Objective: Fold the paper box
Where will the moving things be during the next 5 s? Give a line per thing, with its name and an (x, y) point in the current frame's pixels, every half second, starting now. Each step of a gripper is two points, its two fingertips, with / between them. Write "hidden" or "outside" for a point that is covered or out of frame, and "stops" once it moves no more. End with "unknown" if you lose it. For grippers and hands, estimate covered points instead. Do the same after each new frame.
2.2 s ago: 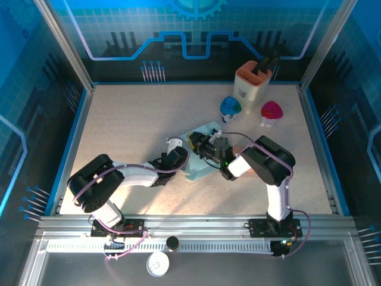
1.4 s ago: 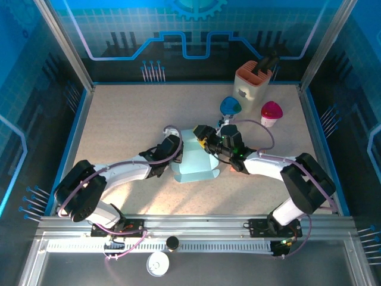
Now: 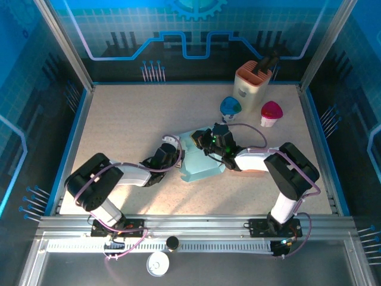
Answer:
light blue paper box: (199, 154) (199, 154) (198, 154) (198, 154) (198, 155) (194, 153) (193, 148) (193, 144) (192, 141) stops
robot's left gripper: (177, 150)/(182, 151) (177, 149)/(182, 150) (178, 148)/(179, 148) (177, 149)/(179, 149) (178, 148)/(178, 148) (173, 143)/(173, 143) (168, 138)/(168, 138) (170, 134)/(170, 134) (176, 135)/(176, 135) stops
robot's right gripper: (192, 136)/(192, 136) (192, 136)/(192, 136) (193, 136)/(193, 136) (192, 136)/(192, 136) (192, 136)/(192, 136) (197, 130)/(202, 139) (212, 107)/(217, 112) (220, 110)/(224, 112) (213, 116)/(216, 117) (212, 120)/(215, 121) (211, 120)/(214, 120)

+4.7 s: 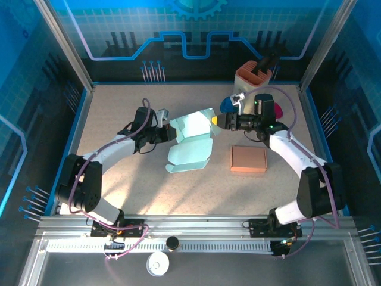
light blue paper box: (192, 140) (190, 142) (192, 142) (192, 142) (191, 142) (192, 143) (193, 144) (195, 145) (197, 146) (200, 147) (201, 146)
robot's right gripper: (213, 120)/(216, 120) (206, 123)/(209, 122) (205, 124)/(209, 123) (218, 118)/(223, 118) (209, 127)/(213, 126) (205, 126)/(211, 124) (205, 128)/(210, 126) (209, 126)/(210, 125) (214, 124)/(214, 124) (213, 122)/(217, 121) (215, 119)/(216, 119)

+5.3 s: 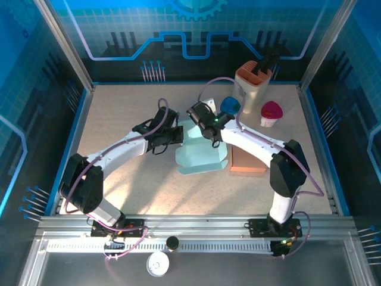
light blue paper box: (199, 147) (201, 147) (198, 154) (197, 157) (196, 157) (197, 157) (198, 158) (194, 155) (192, 154) stops
robot's left gripper: (181, 136)/(181, 136) (181, 136)/(181, 136) (179, 145)/(179, 145) (179, 147)/(182, 147) (180, 148)/(181, 148) (177, 148)/(181, 147) (173, 148)/(186, 146) (169, 138)/(182, 136) (167, 141)/(176, 141) (173, 140)/(174, 140) (173, 140)/(174, 140)
robot's right gripper: (213, 123)/(219, 121) (217, 127)/(217, 127) (213, 136)/(214, 136) (213, 138)/(214, 138) (212, 138)/(213, 138) (212, 139)/(213, 139) (212, 142)/(213, 142) (210, 143)/(211, 143) (209, 145)/(209, 145) stops

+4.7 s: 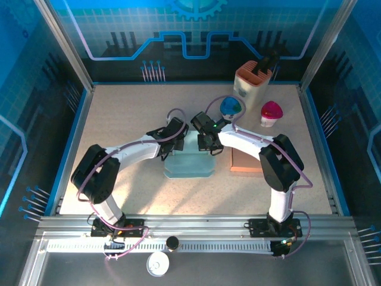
light blue paper box: (190, 154) (190, 154) (190, 154) (193, 150) (200, 145) (201, 146) (201, 148) (202, 148) (204, 149) stops
robot's left gripper: (173, 140)/(174, 140) (173, 140)/(174, 140) (167, 138)/(178, 140) (166, 131)/(178, 131) (150, 146)/(158, 145) (170, 162)/(177, 161) (180, 155)/(186, 153) (181, 154)/(187, 152) (181, 152)/(188, 150) (182, 149)/(189, 148) (176, 147)/(185, 145)
robot's right gripper: (208, 146)/(209, 146) (208, 146)/(208, 146) (207, 147)/(207, 147) (211, 151)/(211, 151) (217, 156)/(218, 156) (214, 164)/(214, 164) (210, 162)/(213, 166) (210, 150)/(217, 157) (190, 142)/(200, 140) (190, 142)/(195, 140) (192, 139)/(192, 139)

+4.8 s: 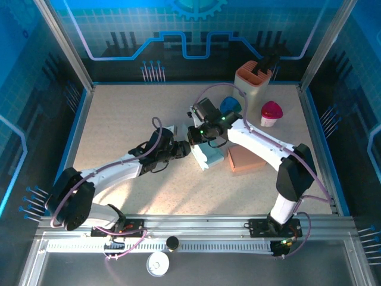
light blue paper box: (205, 150) (205, 153) (205, 155) (205, 155) (205, 155) (199, 151) (196, 149) (196, 149) (195, 147) (196, 147) (196, 145)
robot's left gripper: (181, 149)/(189, 147) (169, 146)/(179, 145) (175, 164)/(186, 170) (179, 155)/(189, 160) (187, 153)/(188, 154) (180, 149)/(180, 149) (176, 146)/(177, 147) (175, 142)/(175, 142) stops
robot's right gripper: (191, 139)/(191, 139) (200, 136)/(200, 136) (205, 132)/(205, 132) (206, 132)/(206, 132) (206, 132)/(206, 132) (193, 119)/(209, 123) (219, 127)/(228, 125) (208, 139)/(218, 134) (215, 139)/(226, 136) (210, 148)/(219, 147) (211, 149)/(214, 148)

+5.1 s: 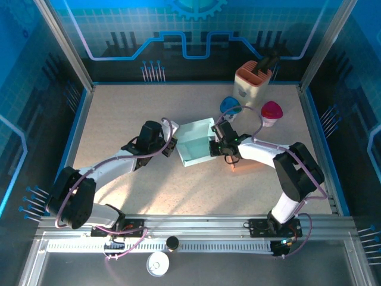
light blue paper box: (196, 144) (193, 141) (193, 141) (193, 141) (193, 141) (193, 142) (190, 143) (188, 145) (188, 146) (190, 146) (193, 146)
robot's left gripper: (175, 139)/(175, 139) (164, 142)/(173, 143) (170, 162)/(178, 159) (175, 161)/(182, 158) (177, 155)/(183, 153) (176, 162)/(182, 160) (179, 162)/(180, 161) (178, 162)/(179, 162) (174, 158)/(183, 157) (171, 159)/(182, 158) (166, 150)/(178, 149)
robot's right gripper: (213, 148)/(214, 148) (213, 149)/(213, 149) (213, 150)/(213, 150) (215, 150)/(215, 150) (214, 150)/(215, 150) (214, 150)/(214, 150) (213, 153)/(213, 153) (211, 154)/(212, 154) (210, 154)/(211, 154) (211, 155)/(211, 155) (213, 157)/(213, 157)

